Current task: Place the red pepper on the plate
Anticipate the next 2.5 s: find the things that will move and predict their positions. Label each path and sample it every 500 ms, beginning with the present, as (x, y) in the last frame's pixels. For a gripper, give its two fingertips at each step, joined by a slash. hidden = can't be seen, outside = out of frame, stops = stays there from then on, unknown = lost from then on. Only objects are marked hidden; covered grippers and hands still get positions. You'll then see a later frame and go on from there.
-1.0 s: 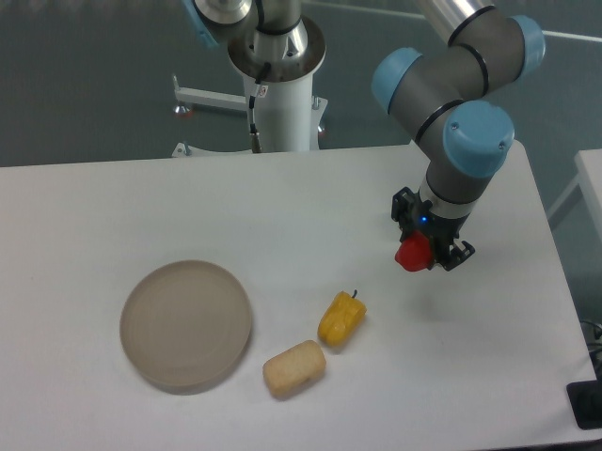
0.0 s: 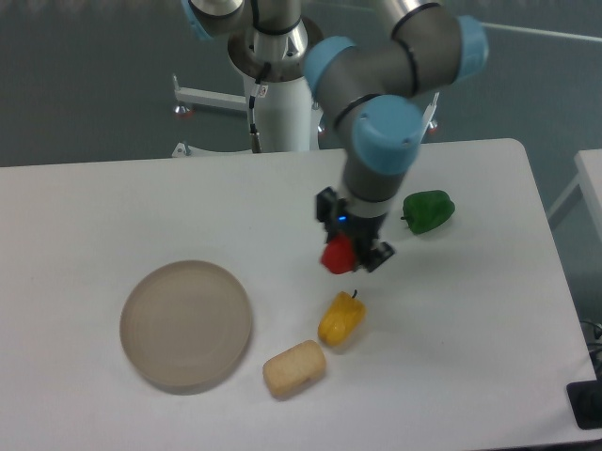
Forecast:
red pepper: (340, 255) (281, 284) (221, 313) (188, 331) (191, 334) (193, 336)
robot gripper: (330, 241)/(357, 268) (270, 270)/(297, 297) (209, 298)/(238, 326) (212, 298)/(243, 329) (293, 262)/(327, 299) (356, 234)/(393, 276)

